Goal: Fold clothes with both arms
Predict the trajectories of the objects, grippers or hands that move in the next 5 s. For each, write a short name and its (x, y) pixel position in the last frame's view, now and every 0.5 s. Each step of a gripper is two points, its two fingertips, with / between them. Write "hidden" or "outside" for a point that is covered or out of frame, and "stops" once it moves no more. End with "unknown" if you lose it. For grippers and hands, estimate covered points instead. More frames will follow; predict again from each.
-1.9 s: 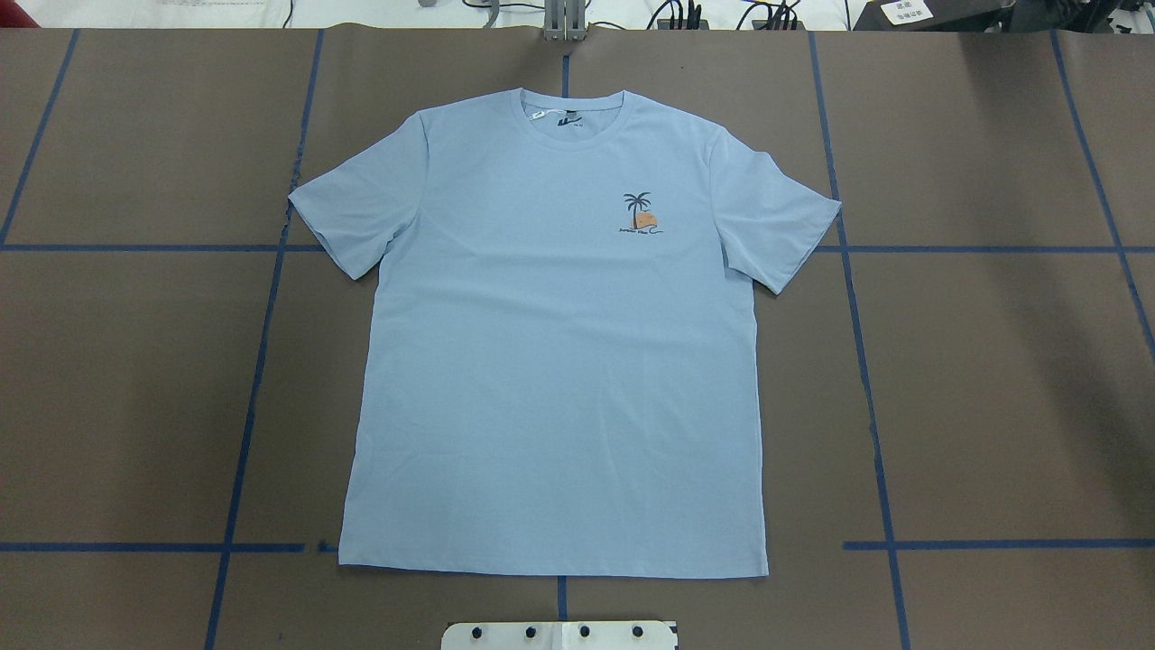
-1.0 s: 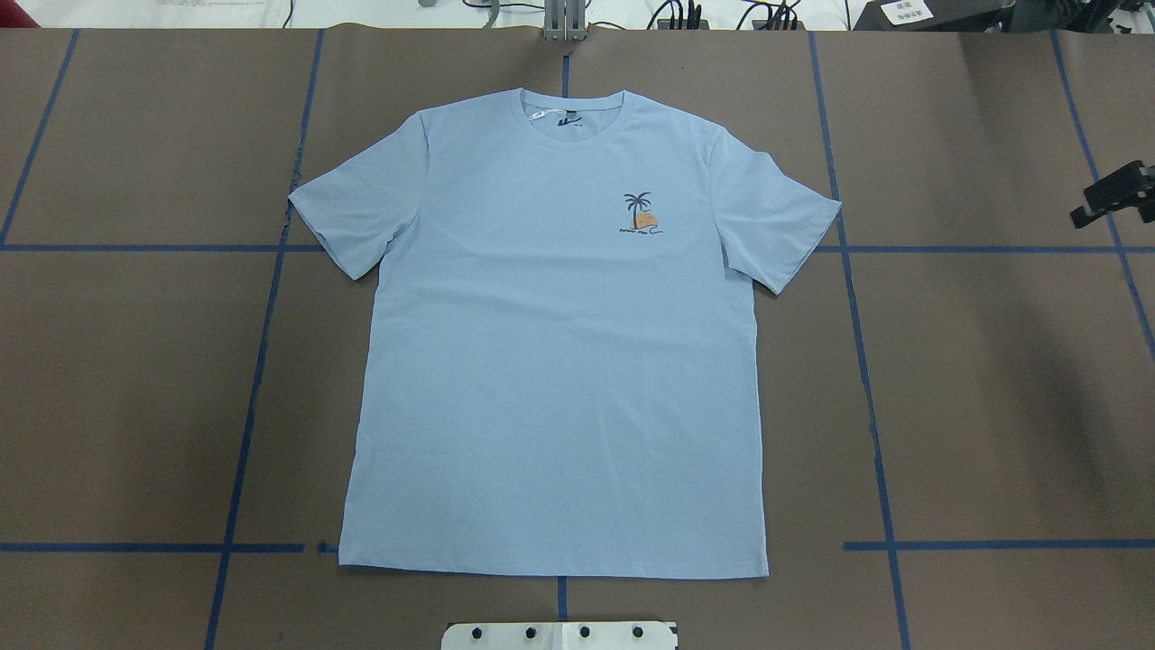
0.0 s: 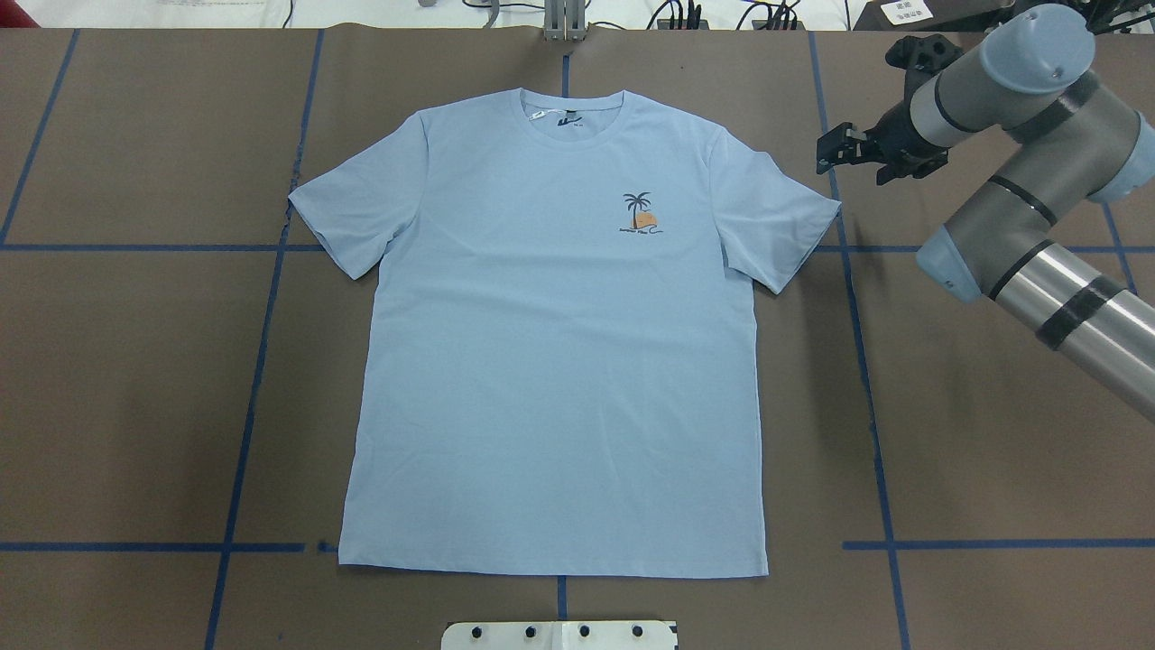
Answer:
robot's left gripper: outside outside outside outside outside outside outside (137, 188)/(196, 181) (254, 188)/(309, 179) (276, 183)/(318, 178) (286, 194)/(314, 191)
robot's right gripper: (820, 169)/(876, 179) (806, 184)/(858, 192) (806, 193)/(850, 201) (828, 203)/(829, 203) (745, 183)/(745, 183) (655, 175)/(656, 175) (619, 165)/(646, 175) (692, 136)/(750, 166) (759, 141)/(815, 173) stops

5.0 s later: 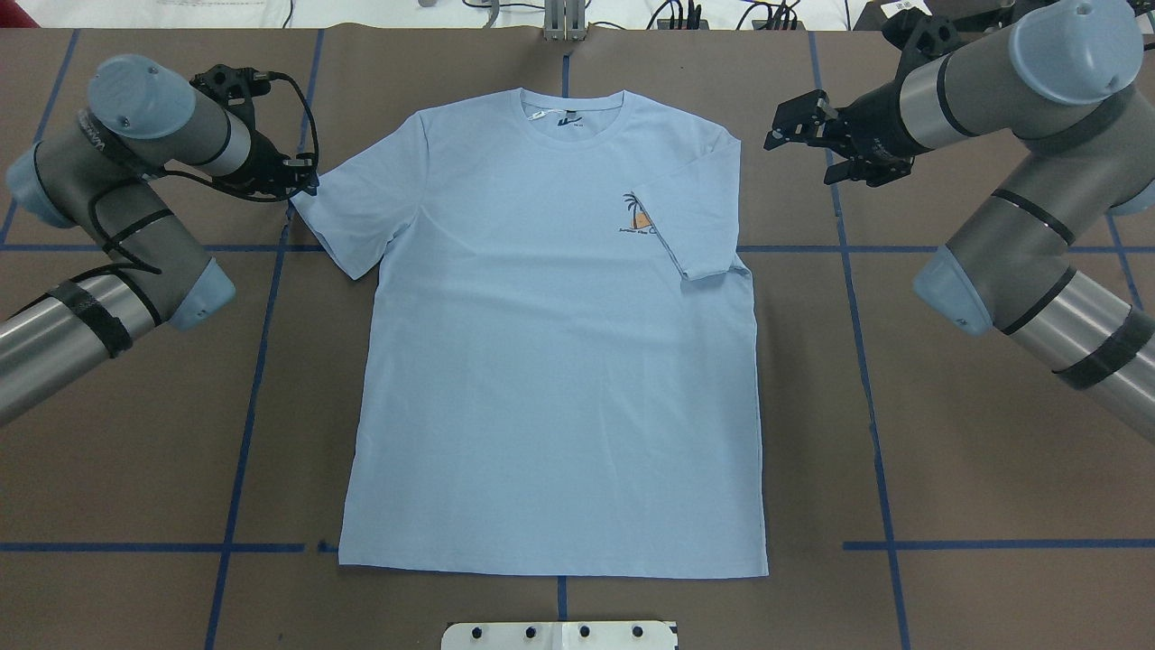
robot's left gripper: (285, 194)/(315, 191) (301, 193)/(302, 193) (292, 194)/(306, 193) (278, 198)/(313, 194) (288, 198)/(312, 195) (309, 201)/(311, 201) (373, 183)/(375, 183) (454, 201)/(456, 201) (477, 196)/(480, 195) (484, 204)/(513, 193) (420, 258)/(467, 240)
robot's right gripper: (767, 144)/(822, 176) (767, 144)/(822, 175) (764, 142)/(819, 173) (763, 140)/(818, 172) (763, 140)/(818, 172) (763, 141)/(818, 172) (765, 134)/(820, 167) (764, 135)/(819, 167) (761, 134)/(816, 166) (748, 155)/(803, 189) (694, 329)/(752, 366)

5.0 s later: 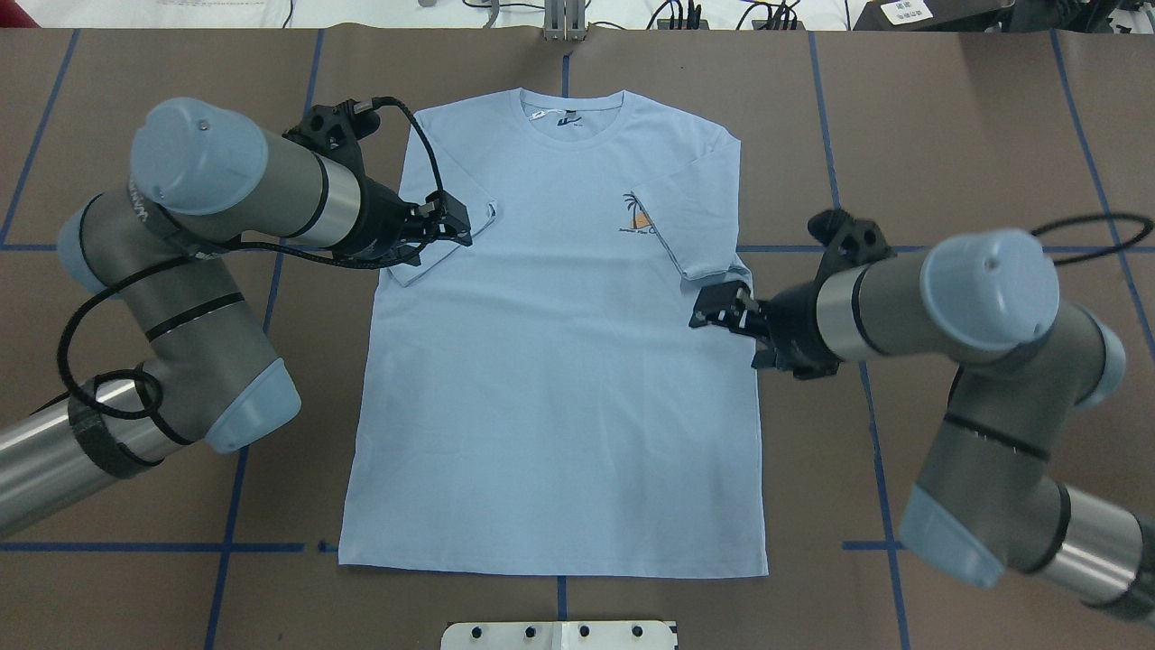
robot's left gripper: (421, 257)/(468, 239) (407, 271)/(455, 252) (412, 284)/(460, 265) (414, 289)/(462, 270) (416, 294)/(464, 275) (425, 347)/(473, 324) (391, 477)/(443, 454) (344, 531)/(391, 510) (337, 555)/(384, 534) (341, 570)/(381, 550) (356, 565)/(359, 564)
robot's right gripper: (695, 322)/(752, 359) (700, 490)/(760, 525) (717, 535)/(774, 568) (735, 552)/(769, 572) (757, 569)/(761, 571) stops

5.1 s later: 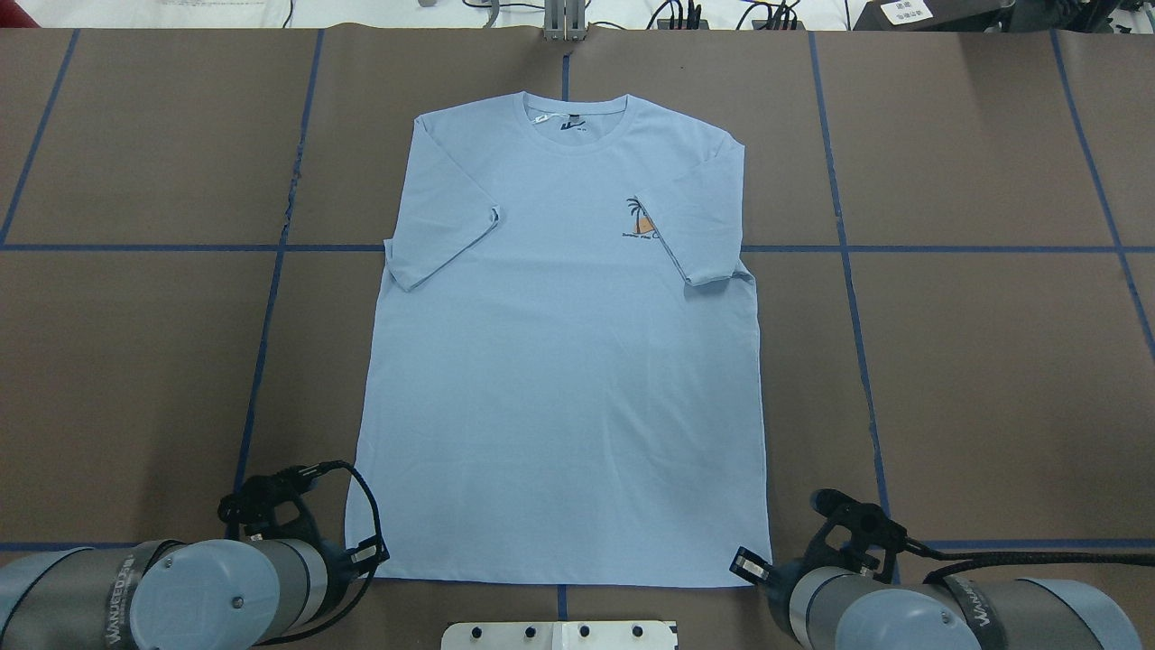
light blue t-shirt: (565, 352) (572, 370) (574, 346) (569, 279) (565, 253) (567, 236) (569, 230) stops
robot's left gripper: (357, 568)/(357, 568) (367, 607)/(367, 607) (378, 489)/(378, 489) (369, 293)/(370, 292) (368, 202)/(368, 202) (385, 161)/(385, 161) (392, 153)/(393, 153) (392, 146)/(394, 146) (382, 148)/(401, 142) (373, 137)/(400, 129) (356, 150)/(385, 141)
robot's right gripper: (764, 575)/(765, 576) (801, 582)/(803, 583) (784, 472)/(786, 472) (747, 279)/(748, 280) (734, 184)/(735, 184) (730, 148)/(732, 148) (734, 141)/(735, 141) (741, 131)/(743, 131) (736, 129)/(738, 130) (721, 122)/(751, 129) (728, 193)/(765, 207)

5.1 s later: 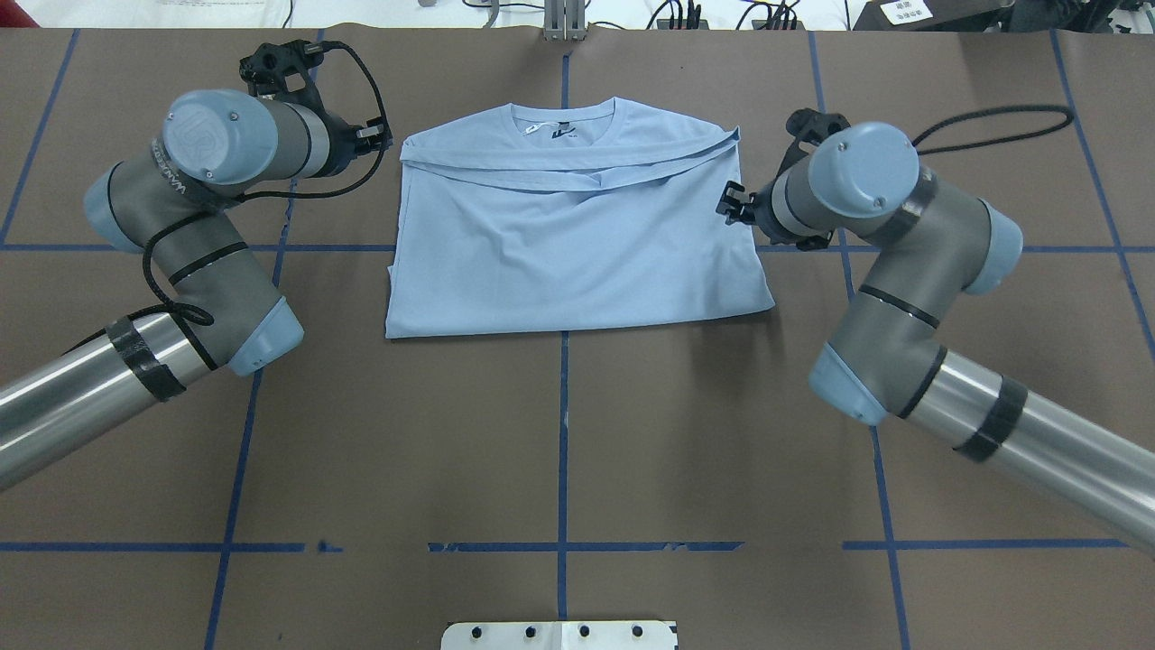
light blue t-shirt: (574, 224) (574, 224) (574, 224) (590, 250) (611, 284) (632, 318) (656, 393) (679, 475) stops
robot's left gripper: (355, 152)/(384, 143) (355, 152)/(384, 144) (355, 153)/(384, 144) (353, 152)/(382, 144) (357, 153)/(386, 144) (379, 148)/(409, 139) (394, 181)/(425, 172) (392, 207)/(423, 197) (411, 310)/(449, 290) (448, 442)/(490, 420) (449, 452)/(487, 432)
robot's right gripper: (732, 222)/(771, 239) (743, 281)/(786, 304) (746, 292)/(784, 314) (760, 302)/(762, 303) (774, 322)/(775, 323) (788, 433)/(789, 434) (780, 648)/(781, 648) outside (740, 581)/(813, 622) (771, 378)/(833, 417) (779, 346)/(840, 383)

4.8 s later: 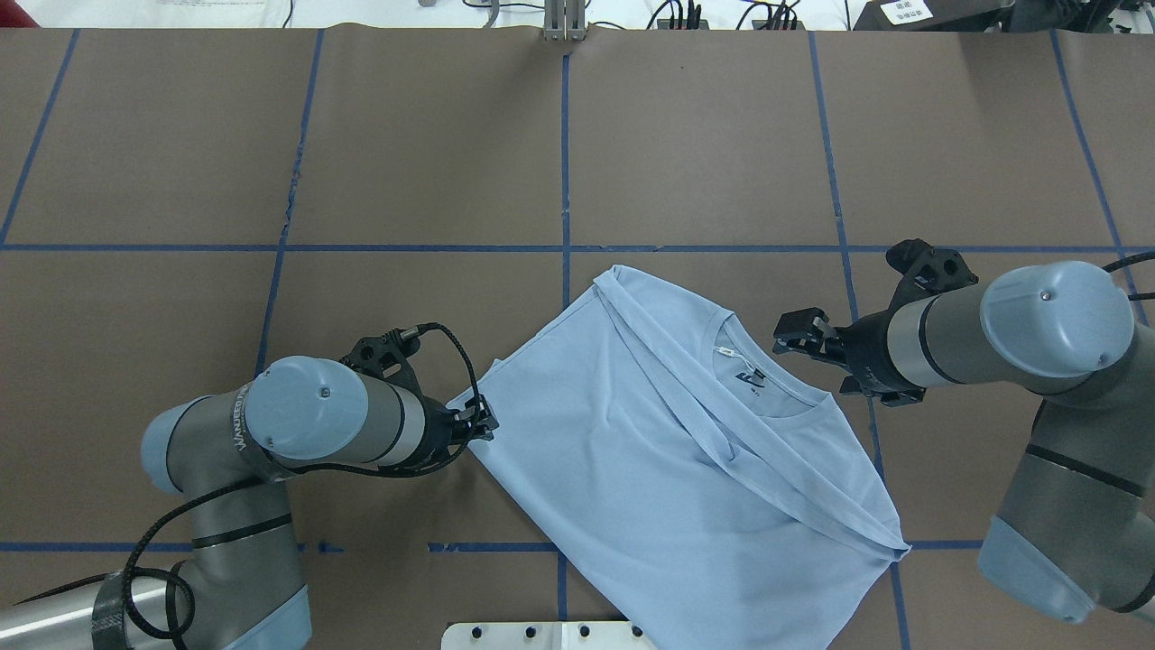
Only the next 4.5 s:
light blue t-shirt: (679, 475) (659, 459) (639, 444) (617, 421) (585, 374) (553, 326) (545, 314) stops
robot's left gripper: (451, 453)/(490, 433) (448, 444)/(480, 427) (456, 415)/(456, 414) (419, 296)/(419, 296) (446, 155)/(446, 155) (414, 137)/(437, 128) (370, 167)/(402, 154) stops
robot's right gripper: (778, 348)/(840, 385) (780, 345)/(842, 382) (784, 345)/(845, 382) (781, 343)/(842, 379) (734, 323)/(794, 360) (683, 319)/(743, 355) (606, 382)/(675, 399) (578, 420)/(646, 410) (598, 442)/(663, 423) (667, 448)/(730, 422)

